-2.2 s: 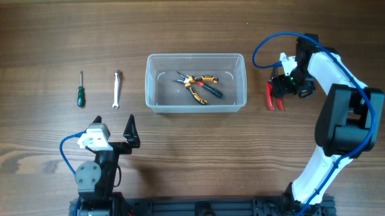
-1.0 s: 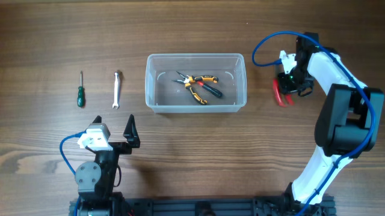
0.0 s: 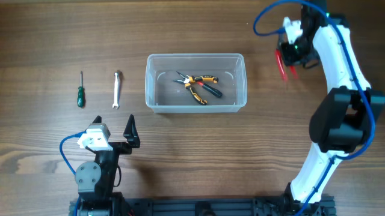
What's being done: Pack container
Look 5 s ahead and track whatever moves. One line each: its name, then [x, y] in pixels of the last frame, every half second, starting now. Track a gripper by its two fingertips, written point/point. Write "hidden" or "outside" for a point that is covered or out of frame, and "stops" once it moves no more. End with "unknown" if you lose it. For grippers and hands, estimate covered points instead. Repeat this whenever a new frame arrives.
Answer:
red-handled snips: [285, 59] [226, 62] [197, 77] [194, 82] [192, 86] [190, 90] [188, 93] stops
robot's right gripper: [285, 59]/[287, 58] [224, 65]/[225, 63] [203, 75]/[203, 73] [199, 80]/[199, 79] [198, 87]/[199, 85] [195, 92]/[202, 76] [205, 36]/[229, 10] [302, 35]/[347, 27] [338, 49]/[384, 55] [320, 61]/[356, 69] [313, 70]/[343, 83]

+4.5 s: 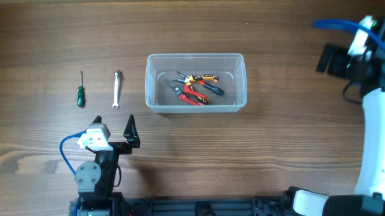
robot's left gripper: [101, 117]/[131, 116] [101, 117]/[131, 116] [101, 117]/[131, 116] [97, 118]/[128, 116] [73, 103]/[111, 99] [76, 77]/[111, 75] [93, 84]/[123, 82] [96, 73]/[124, 70] [103, 81]/[130, 80] [102, 84]/[129, 82] [105, 88]/[131, 87]
robot's right gripper: [320, 61]/[356, 69] [313, 70]/[343, 83] [316, 71]/[346, 85] stops

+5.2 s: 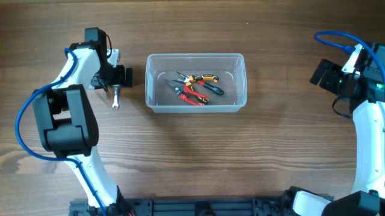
silver wrench: [117, 89] [117, 89] [117, 89] [117, 89] [117, 89] [116, 85] [113, 74] [146, 56] [184, 79] [189, 85] [185, 79]
robot's left gripper: [106, 86]/[132, 85] [106, 85]/[132, 84] [107, 86]/[132, 86] [107, 87]/[132, 87] [113, 87]/[126, 86] [118, 85]/[120, 85] [115, 70]/[115, 70] [141, 44]/[142, 44] [190, 75]/[190, 75] [195, 81]/[195, 81] [190, 74]/[190, 74]

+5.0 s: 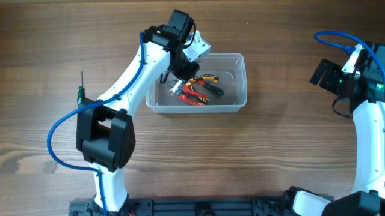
silver wrench: [185, 79] [184, 86] [179, 89] stops
robot's left gripper: [190, 74]/[190, 74] [188, 79]/[191, 81] [187, 71]/[195, 78] [140, 26]/[172, 41] [56, 59]/[94, 57] [61, 93]/[90, 85] [64, 99]/[91, 93] [59, 96]/[88, 91] [61, 93]/[89, 88] [67, 95]/[94, 91] [66, 92]/[93, 89]

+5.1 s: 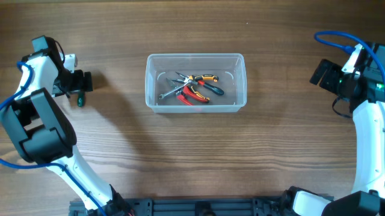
green-handled screwdriver: [81, 91] [81, 91] [81, 91] [81, 91] [81, 91] [82, 71] [84, 46] [189, 42] [192, 60] [194, 78] [193, 85]
robot's left gripper: [67, 93]/[93, 89] [74, 90]/[99, 89] [71, 95]/[94, 93] [76, 95]/[89, 93] [79, 94]/[86, 93] [81, 91]/[82, 90] [89, 47]/[90, 46] [190, 44]/[191, 44] [202, 75]/[202, 76] [198, 84]/[199, 84] [191, 80]/[202, 91]

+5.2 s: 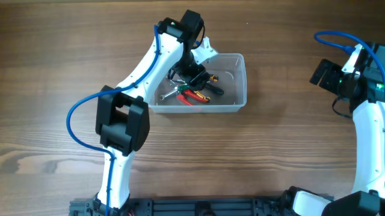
robot's left gripper: [187, 73]/[202, 88] [172, 48]/[195, 64] [123, 74]/[160, 92] [113, 139]/[148, 151] [108, 154]/[142, 158] [120, 118]/[153, 125] [108, 114]/[140, 116] [90, 114]/[123, 111] [95, 116]/[126, 112] [93, 118]/[123, 113] [92, 118]/[123, 113]

